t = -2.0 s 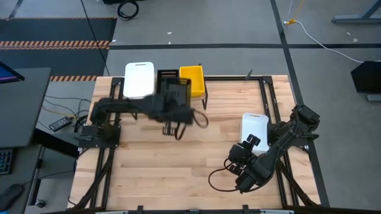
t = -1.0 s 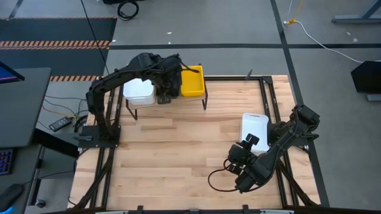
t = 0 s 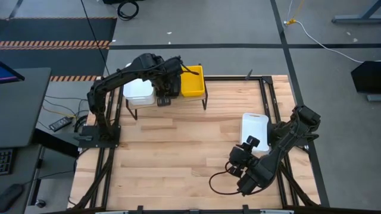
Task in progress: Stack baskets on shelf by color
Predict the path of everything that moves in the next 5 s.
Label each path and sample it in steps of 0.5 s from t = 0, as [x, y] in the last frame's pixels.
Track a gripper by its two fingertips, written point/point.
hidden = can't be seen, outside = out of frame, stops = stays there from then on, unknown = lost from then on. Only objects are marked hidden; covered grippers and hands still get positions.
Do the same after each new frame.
black slotted basket: [168, 76] [166, 70] [165, 71] [165, 75] [166, 79] [167, 81] [167, 83] stops

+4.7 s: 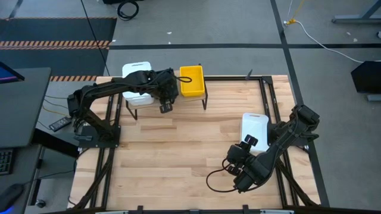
robot's left gripper: [170, 97]/[171, 98] [171, 97]/[171, 99] [171, 98]/[171, 100] [170, 97]/[171, 101] [171, 94]/[172, 99] [170, 99]/[170, 105] [191, 129]/[190, 134] [197, 132]/[195, 137] [193, 141]/[191, 146] [194, 143]/[192, 147] [195, 142]/[194, 147]
robot's right gripper: [232, 151]/[236, 144] [231, 151]/[235, 144] [231, 151]/[235, 144] [231, 151]/[235, 144] [231, 151]/[235, 144] [231, 151]/[235, 144] [234, 151]/[238, 144] [250, 164]/[254, 157] [263, 163]/[267, 157] [263, 158]/[267, 153] [259, 154]/[261, 148]

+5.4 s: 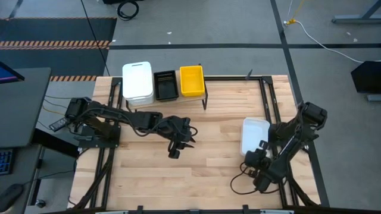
white plastic basket: [255, 137] [239, 139] [215, 138] [212, 140] [211, 140] [212, 140] [210, 139] [211, 137] [203, 125] [194, 110] [177, 94]
robot's left gripper: [195, 142]/[194, 147] [195, 142]/[194, 147] [195, 142]/[194, 147] [195, 145]/[194, 150] [201, 156]/[199, 161] [203, 155]/[200, 161] [203, 154]/[201, 160] [204, 151]/[203, 154] [205, 157]/[205, 157] [198, 141]/[198, 141] [176, 117]/[177, 117]
robot's right gripper: [253, 157]/[255, 152] [230, 157]/[231, 157] [209, 155]/[209, 155] [208, 163]/[209, 156] [230, 161]/[233, 155] [237, 157]/[239, 151] [237, 156]/[239, 151] [236, 155]/[239, 150] [235, 154]/[238, 149] [232, 135]/[235, 129] [209, 137]/[211, 131]

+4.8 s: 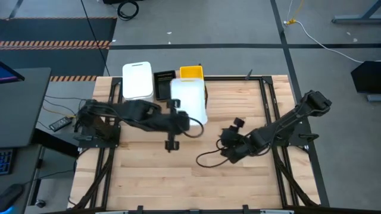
white plastic basket: [189, 102] [158, 83] [149, 73] [140, 75] [133, 76] [132, 75] [133, 73] [134, 71] [135, 73] [136, 76] [138, 79]
robot's left gripper: [187, 126]/[187, 126] [164, 105]/[164, 106] [156, 93]/[156, 93] [144, 89]/[144, 89] [138, 94]/[138, 94] [135, 95]/[135, 96] [136, 93]/[136, 93] [133, 90]/[133, 90] [136, 92]/[136, 92] [137, 89]/[137, 93] [139, 91]/[141, 97]
robot's right gripper: [221, 134]/[224, 128] [203, 134]/[204, 128] [200, 129]/[200, 123] [192, 127]/[193, 121] [190, 131]/[190, 125] [191, 132]/[190, 126] [191, 138]/[190, 132] stops

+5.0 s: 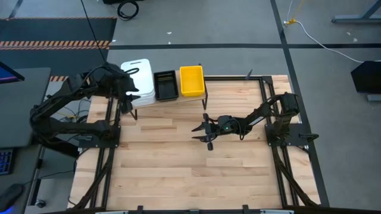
robot's left gripper: [139, 91]/[141, 97] [149, 99]/[151, 104] [169, 106]/[170, 111] [170, 113]/[170, 113] [155, 123]/[155, 123] [144, 126]/[144, 126] [141, 130]/[141, 130] [146, 130]/[146, 130] stops
robot's right gripper: [192, 138]/[191, 132] [191, 134]/[191, 128] [192, 136]/[192, 130] [199, 123]/[199, 120] [209, 118]/[209, 118] [218, 120]/[218, 120] [227, 121]/[227, 121] [227, 120]/[227, 120] [225, 121]/[225, 121] [225, 119]/[225, 119] [226, 118]/[226, 118]

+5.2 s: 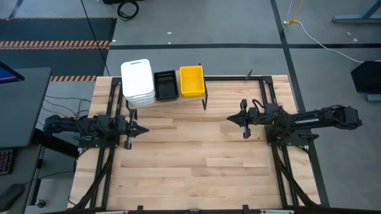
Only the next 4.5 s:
robot's right gripper: [226, 118]/[226, 118] [228, 115]/[228, 115] [234, 119]/[234, 119] [237, 119]/[237, 118] stops

